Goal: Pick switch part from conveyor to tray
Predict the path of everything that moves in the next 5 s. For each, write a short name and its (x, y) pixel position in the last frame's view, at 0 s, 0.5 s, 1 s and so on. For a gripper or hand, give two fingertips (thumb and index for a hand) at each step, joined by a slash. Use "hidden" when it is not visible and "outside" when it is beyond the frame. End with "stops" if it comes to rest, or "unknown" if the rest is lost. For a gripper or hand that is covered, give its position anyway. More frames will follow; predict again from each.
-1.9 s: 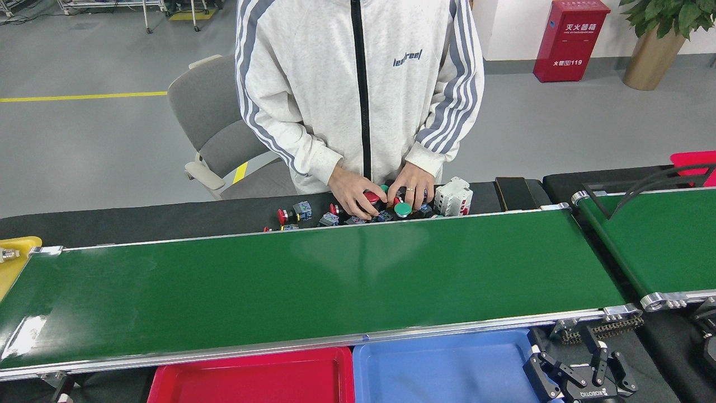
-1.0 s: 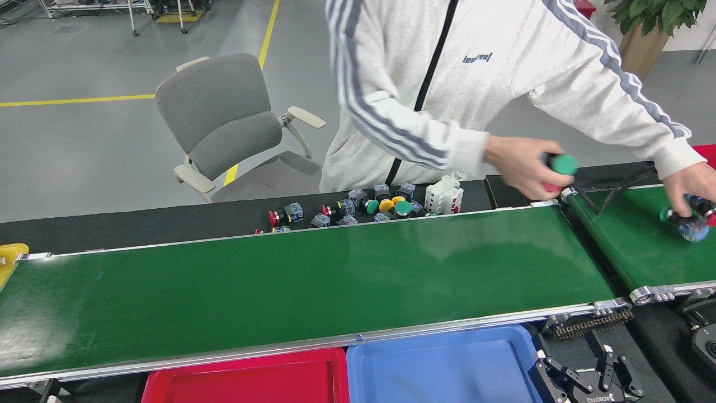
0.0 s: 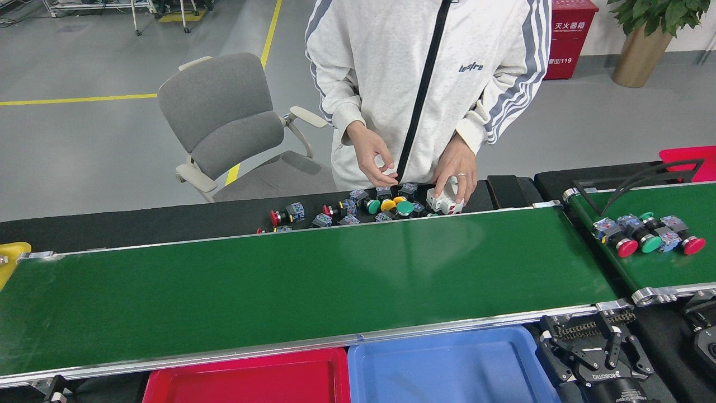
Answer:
red push-button switch: (615, 236) (560, 262) (537, 265) (514, 267) (491, 269) (481, 271) (446, 281) (379, 302) hidden hidden hidden
green push-button switch: (640, 234) (586, 253) (558, 260) (533, 264) (510, 267) (499, 269) (464, 276) (358, 320) (246, 397) stops
green push-button switch: (660, 231) (628, 235) (586, 252) (554, 262) (529, 257) (513, 255) (493, 255) (469, 260) (446, 262) (424, 263) (403, 264)
red push-button switch: (682, 234) (653, 239) (608, 249) (574, 256) (554, 259) (539, 262) (520, 265) (494, 268) (472, 271) (450, 273) (426, 273)
white circuit breaker: (446, 197) (550, 161) (633, 207) (667, 234) (636, 240) (612, 249) (589, 258) (568, 263) (548, 266) (526, 267) (505, 270)
white circuit breaker: (445, 203) (445, 203) (447, 203) (449, 203) (450, 203) (453, 204) (455, 205) (457, 205) stops
green push-button switch: (411, 208) (412, 208) (413, 208) (414, 207) (421, 201) (443, 186) (518, 169) (671, 176) (676, 238) (637, 241) (597, 249)
yellow push-button switch: (405, 195) (406, 195) (407, 195) (407, 196) (417, 196) (449, 185) (526, 165) (675, 161) (691, 227) (649, 218) (644, 229)
green push-button switch: (423, 214) (423, 214) (426, 212) (425, 210) (427, 206) (446, 190) (524, 174) (690, 178) (704, 232) (677, 243) (646, 251)
yellow push-button switch: (386, 198) (386, 198) (386, 199) (386, 199) hidden hidden (390, 196) (391, 196) (393, 195) (391, 191) (390, 180)
green push-button switch: (365, 201) (366, 203) (366, 202) (366, 201) (368, 200) (371, 200) (373, 200) (374, 201) (378, 201) (384, 197) (399, 188)
red push-button switch: (388, 215) (389, 215) (390, 214) (391, 213) (393, 212) (397, 211) (399, 210) (400, 210) (402, 210) (403, 206) (412, 196)
red push-button switch: (349, 222) (350, 222) (351, 222) (351, 222) (352, 222) (357, 222) (360, 222) stops
green push-button switch: (322, 222) (323, 222) (324, 222) (324, 222) (326, 222) (331, 221) (333, 221) stops
red push-button switch: (288, 214) (289, 214) (289, 214) (290, 214) (292, 214) (296, 213) (298, 213) stops
red push-button switch: (274, 231) (275, 231) (276, 230) (276, 229) (279, 229) (283, 229) (286, 228) stops
hand on the left: (392, 166)/(396, 182) (373, 183)/(380, 197) (395, 188)/(392, 209) (407, 196)/(405, 215) (414, 196)/(420, 210) (445, 172)/(439, 199) (450, 162)/(439, 195) (395, 179)/(390, 202) (361, 184)/(353, 203) (360, 195)/(354, 212) (355, 195)/(351, 212)
hand on the right: (436, 193)/(458, 201) (539, 147)/(560, 172) (468, 179)/(484, 195) (420, 200)/(431, 212) (418, 196)/(422, 213) (438, 178)/(436, 204) (509, 163)/(513, 187) (661, 177)/(688, 177) (603, 213)/(615, 211) (381, 190)/(392, 204) (494, 202)/(502, 208)
robot's left gripper: outside/(61, 382) outside/(61, 386) (5, 397)/(68, 388) (5, 392)/(68, 382) (6, 387)/(68, 376) (22, 384)/(82, 375) (23, 387)/(83, 379) (23, 381)/(83, 373) (21, 374)/(83, 370) (25, 374)/(86, 370) (25, 370)/(86, 365)
robot's right gripper: (598, 315)/(547, 318) (594, 319)/(543, 322) (586, 297)/(538, 299) (553, 282)/(508, 288) (525, 268)/(483, 274) (494, 260)/(483, 263) (474, 260)/(471, 261) (332, 318)/(306, 369) (441, 301)/(402, 326) (559, 314)/(508, 314) (447, 279)/(404, 293)

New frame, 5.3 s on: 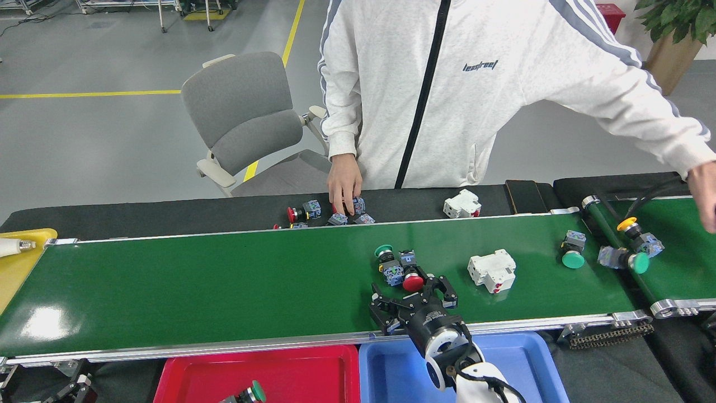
green push-button switch: (388, 264) (375, 263) (338, 329) hidden hidden hidden hidden hidden hidden hidden hidden
red push-button switch: (411, 271) (396, 265) (357, 328) hidden hidden hidden hidden hidden hidden hidden hidden
white circuit breaker: (492, 271) (476, 274) (454, 276) (430, 276) (402, 278) (374, 279) (351, 279) (331, 280) (305, 283) (276, 285) (251, 287)
white circuit breaker: (462, 205) (470, 207) (473, 206) hidden hidden hidden hidden hidden hidden (665, 255) (620, 266)
green push-button switch: (573, 250) (559, 254) (540, 257) (517, 257) (490, 257) (463, 257) (441, 258) (421, 259) (397, 261) (369, 263) (346, 264)
yellow push-button switch: (640, 236) (605, 253) (576, 260) (554, 262) (526, 261) (500, 260) (480, 259) (462, 259) (438, 261) (411, 262) (386, 263)
green push-button switch: (623, 260) (603, 290) (582, 294) (558, 295) (529, 295) (500, 292) (479, 289) (402, 316) hidden hidden hidden
yellow push-button switch: hidden (700, 251) (677, 256) (628, 269) (583, 277) (552, 278) (528, 279) (508, 281) (483, 282) (456, 283) (431, 283)
green push-button switch: hidden hidden (698, 252) (672, 261) (618, 266) (571, 269) (548, 270) (528, 272) (503, 273) (476, 274) (451, 274)
red push-button switch: hidden (700, 228) (680, 231) (663, 236) (634, 243) (601, 250) (577, 255) (558, 258) (535, 259) (508, 258) (483, 258)
red push-button switch: (351, 206) (384, 207) (410, 210) (421, 212) (428, 205) (428, 198) (450, 184) (588, 217) (675, 262) (618, 276) (565, 291)
red push-button switch: (365, 222) (372, 221) (377, 217) (400, 212) (409, 209) (406, 203) (403, 201) (403, 204) (414, 207) (417, 210) (419, 208)
green push-button switch: (338, 221) (346, 220) (348, 219) (348, 219) (344, 219) (340, 219) (341, 219) (342, 219) (339, 220) (377, 215) (410, 201)
red push-button switch: (304, 212) (312, 210) (315, 209) (315, 209) (310, 210) (307, 210) (307, 210) (308, 210) (305, 212) (352, 213) (401, 206)
red push-button switch: (291, 227) (299, 226) (302, 225) (301, 225) (297, 226) (293, 226) (294, 226) (295, 226) (292, 226) (348, 222) (408, 213)
hand on the left: (358, 195)/(351, 213) (370, 194)/(362, 209) (389, 198)/(379, 212) (418, 200)/(410, 215) (421, 195)/(418, 209) (416, 193)/(409, 205) (415, 194)/(403, 205) (416, 195)/(406, 207) (367, 210)/(343, 218) (366, 211)/(348, 222) (402, 194)/(407, 216)
hand on the right: (712, 229)/(715, 227) (585, 209)/(588, 222) (459, 193)/(464, 213) (436, 207)/(452, 218) (426, 195)/(434, 213) (426, 184)/(424, 210) (445, 170)/(449, 199) (579, 200)/(600, 214) (541, 220)/(567, 227) (409, 205)/(426, 217) (407, 205)/(421, 215)
robot's left gripper: (25, 369)/(86, 364) (35, 359)/(93, 355) (43, 356)/(100, 353) (47, 354)/(104, 353) (48, 361)/(104, 360) (45, 360)/(102, 359) (43, 359)/(100, 358) (41, 359)/(98, 357) (41, 356)/(98, 354) (158, 322)/(208, 332) (225, 300)/(272, 307)
robot's right gripper: (417, 270)/(377, 286) (382, 264)/(381, 265) (356, 293)/(334, 311) (365, 324)/(328, 360) (560, 346)/(506, 337) (552, 312)/(501, 305) (484, 286)/(475, 286) (415, 296)/(407, 299) (359, 320)/(320, 359) (555, 331)/(504, 325) (467, 291)/(420, 299)

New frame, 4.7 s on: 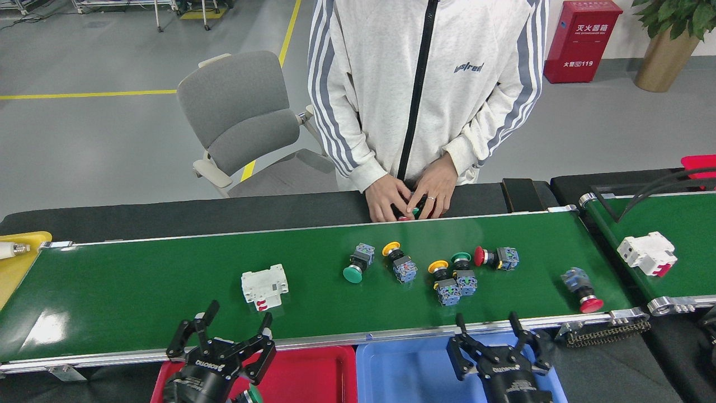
green push-button switch: (241, 401) (241, 400) (241, 399) (242, 399) (245, 396) (249, 394) (249, 394) (248, 395) (246, 397) (251, 393) (252, 392)
white circuit breaker: (264, 287) (240, 288) (213, 289) (202, 291) (188, 298) (186, 299) (180, 303) (201, 310) (297, 340) (403, 399) (431, 401)
white circuit breaker: (647, 254) (597, 276) (556, 287) (529, 290) (514, 294) (492, 297) (469, 299) (448, 300) (418, 302) (394, 305) (373, 305)
green push-button switch: (358, 263) (335, 264) (310, 265) (286, 267) (271, 268) (252, 267) (231, 268) (210, 270) (181, 273) (162, 271) (144, 270)
yellow push-button switch: (399, 262) (375, 263) (350, 264) (326, 266) (311, 266) (291, 266) (270, 268) (250, 270) (222, 273) (202, 272) (184, 271)
yellow push-button switch: (444, 283) (420, 283) (393, 284) (380, 280) (380, 265) (374, 251) (337, 292) (298, 390) (302, 380) (306, 377) (308, 377)
green push-button switch: (464, 274) (439, 274) (414, 269) (393, 266) (386, 249) (378, 236) (361, 234) (342, 235) (317, 237) (297, 237) (282, 237)
red push-button switch: (496, 257) (472, 259) (447, 260) (424, 261) (417, 250) (403, 238) (386, 236) (367, 237) (341, 238) (323, 239) (306, 239)
red push-button switch: (582, 290) (549, 291) (523, 293) (497, 295) (481, 299) (461, 301) (438, 303) (415, 305) (386, 307) (363, 309) (342, 310)
red push-button switch: (412, 212) (427, 205) (482, 180) (637, 237) (653, 253) (597, 269) (571, 272) (550, 273) (524, 273) (504, 278) (486, 280)
green push-button switch: (416, 210) (408, 193) (488, 175) (675, 203) (692, 243) (668, 257) (616, 277) (585, 283) (557, 283) (537, 288) (518, 290)
red push-button switch: (401, 213) (405, 200) (494, 179) (686, 206) (709, 238) (692, 253) (653, 262) (606, 280) (577, 282) (559, 287) (540, 289)
red push-button switch: (403, 217) (411, 210) (404, 198) (404, 200) (409, 202) (588, 172) hidden hidden (700, 237) (679, 244) (659, 251)
hand on the left: (411, 198)/(411, 216) (395, 191)/(405, 216) (409, 190)/(416, 212) (410, 195)/(417, 212) (418, 207)/(406, 213) (458, 161)/(463, 185) (465, 166)/(473, 183) (455, 190)/(460, 204) (441, 197)/(449, 203) (452, 199)/(457, 209) (460, 197)/(459, 208)
hand on the right: (407, 209)/(422, 218) (409, 200)/(423, 212) (476, 161)/(476, 181) (654, 205)/(683, 213) (648, 169)/(675, 194) (608, 163)/(635, 178) (679, 196)/(714, 197) outside outside outside outside
robot's left gripper: (223, 305)/(271, 317) (212, 298)/(258, 302) (197, 290)/(241, 289) (204, 285)/(215, 284) (191, 290)/(201, 290) (191, 290)/(201, 291) (183, 297)/(192, 298) (183, 298)/(193, 299) (320, 335)/(329, 342) (382, 363)/(426, 402) (169, 316)/(222, 318)
robot's right gripper: (509, 312)/(460, 315) (446, 296)/(401, 306) (427, 286)/(384, 297) (423, 278)/(380, 290) (422, 267)/(381, 278) (385, 256)/(384, 257) (341, 289)/(339, 290) (392, 309)/(352, 344) (641, 341)/(587, 331) (620, 328)/(567, 326) (567, 305)/(519, 309)

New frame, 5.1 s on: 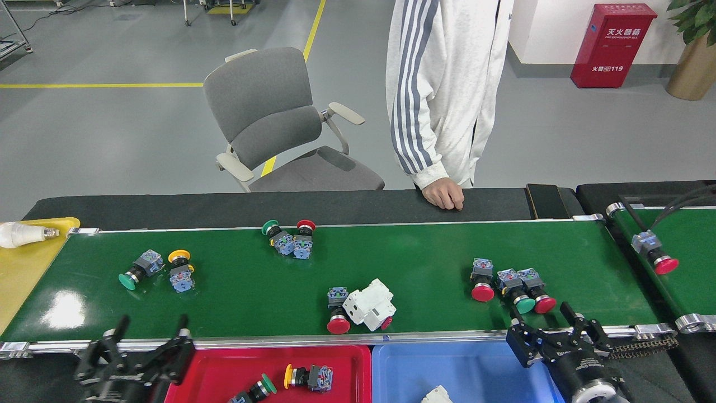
white circuit breaker: (369, 306) (340, 305) (303, 307) (274, 308) (251, 311) (234, 309) (214, 307) (196, 302) (180, 293) (192, 284) (169, 288)
green push-button switch: (141, 270) (116, 270) (78, 278) (53, 280) (30, 283) (21, 283) (12, 281) (22, 274) (20, 275) (20, 275) (10, 282)
yellow push-button switch: (180, 271) (154, 271) (116, 277) (96, 278) (150, 306) (224, 386) (213, 379) (217, 377) (214, 378) stops
yellow push-button switch: (309, 377) (308, 376) (299, 377) (277, 369) (270, 368) (279, 365) (284, 363) (290, 360) (288, 360) (286, 361) (280, 365)
green push-button switch: (279, 237) (254, 237) (219, 241) (195, 244) (175, 244) (165, 241) (151, 239) (139, 235) (116, 236) (95, 235) (64, 242)
red push-button switch: (303, 240) (279, 240) (244, 243) (219, 245) (200, 246) (189, 242) (174, 240) (161, 237) (139, 238) (117, 238) (86, 242)
red push-button switch: (338, 310) (308, 310) (272, 313) (243, 315) (220, 317) (204, 315) (184, 311) (166, 308) (140, 306) (152, 308) (220, 368)
red push-button switch: (482, 280) (453, 280) (418, 278) (391, 279) (371, 281) (357, 283) (337, 283) (318, 282) (292, 282) (269, 282) (238, 285)
green push-button switch: (515, 290) (487, 288) (447, 295) (296, 385) (287, 402) (296, 401) (303, 399) (306, 397) (305, 397) (311, 401) (310, 402)
red push-button switch: (536, 290) (508, 288) (467, 292) (315, 373) (324, 368) (332, 368) (338, 367) (342, 366) (340, 366) stops
red push-button switch: (654, 252) (596, 266) (557, 262) (529, 262) (512, 265) (501, 270) (483, 272) (458, 277) (348, 325) (285, 386) (272, 399)
hand on the left: (462, 197)/(460, 208) (463, 197)/(459, 209) (455, 195)/(445, 209) (469, 187)/(451, 205) (502, 189)/(476, 197) (522, 201)/(498, 208) (525, 201)/(505, 210) (531, 201)/(513, 210) (528, 201)/(510, 209) (530, 200)/(512, 209) (523, 198)/(505, 207)
robot's left gripper: (121, 321)/(176, 321) (123, 292)/(171, 290) (96, 291)/(143, 281) (98, 282)/(105, 279) (155, 306)/(163, 307) (203, 369)/(239, 396) (130, 357)/(180, 358) (124, 327)/(174, 329) (115, 309)/(162, 306) (152, 306)/(158, 306) (208, 358)/(244, 385)
robot's right gripper: (561, 306)/(514, 311) (520, 287)/(481, 293) (465, 287)/(464, 288) (337, 337)/(308, 386) (585, 349)/(538, 347) (592, 328)/(541, 323) (502, 280)/(456, 281) (468, 268)/(468, 268) (381, 282)/(344, 317) (447, 277)/(405, 299) (682, 351)/(623, 337)

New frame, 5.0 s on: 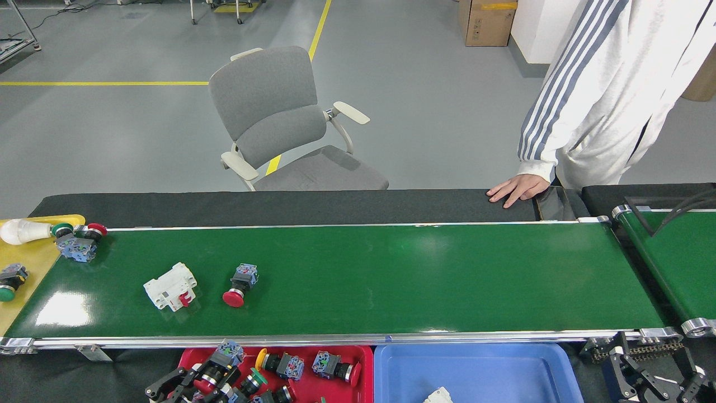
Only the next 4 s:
white circuit breaker: (170, 288) (142, 289) (120, 289) (89, 294) (46, 303) (27, 302) (19, 297) hidden hidden
yellow push-button switch: (210, 381) (210, 382) (209, 383) (206, 384) (196, 388) (197, 387) (202, 385) (197, 388) (196, 388)
green push-button switch: (66, 241) (27, 265) (25, 266) (16, 271) (4, 280) (4, 279) (11, 272) (4, 278) (3, 279)
red push-button switch: (87, 242) (62, 244) (45, 257) (36, 262) (18, 272) (20, 270) (31, 265) (21, 270) (19, 272)
red push-button switch: (218, 366) (254, 398) (254, 400) (250, 400) (242, 402) (243, 402) (252, 400) (247, 402) (246, 402)
red push-button switch: (239, 285) (213, 287) (190, 287) (161, 289) (119, 297) (145, 297) (233, 388) (243, 387) (244, 387)
hand on the left: (524, 198)/(505, 207) (523, 197)/(505, 206) (525, 194)/(507, 206) (517, 195)/(500, 205) (501, 191)/(487, 202) (503, 193)/(488, 203) (511, 195)/(495, 204) (504, 193)/(490, 203) (504, 194)/(488, 203)
hand on the right: outside (665, 171)/(657, 181) (676, 177)/(670, 184) (671, 173)/(665, 180) (651, 165)/(645, 173) (655, 167)/(648, 175) (668, 171)/(663, 179) (657, 167)/(652, 175) (651, 166)/(648, 174)
robot's left gripper: (206, 358)/(242, 384) (156, 353)/(200, 364) (119, 350)/(169, 347) (111, 310)/(159, 315) (110, 300)/(147, 300) (153, 295)/(156, 295) (218, 361)/(255, 386) (60, 365)/(117, 357) (57, 364)/(114, 359)
robot's right gripper: (681, 351)/(622, 336) (682, 357)/(623, 347) (679, 323)/(621, 319) (673, 318)/(616, 314) (651, 315)/(596, 314) (638, 311)/(585, 311) (604, 318)/(555, 321) (586, 322)/(536, 322) (587, 327)/(535, 329)

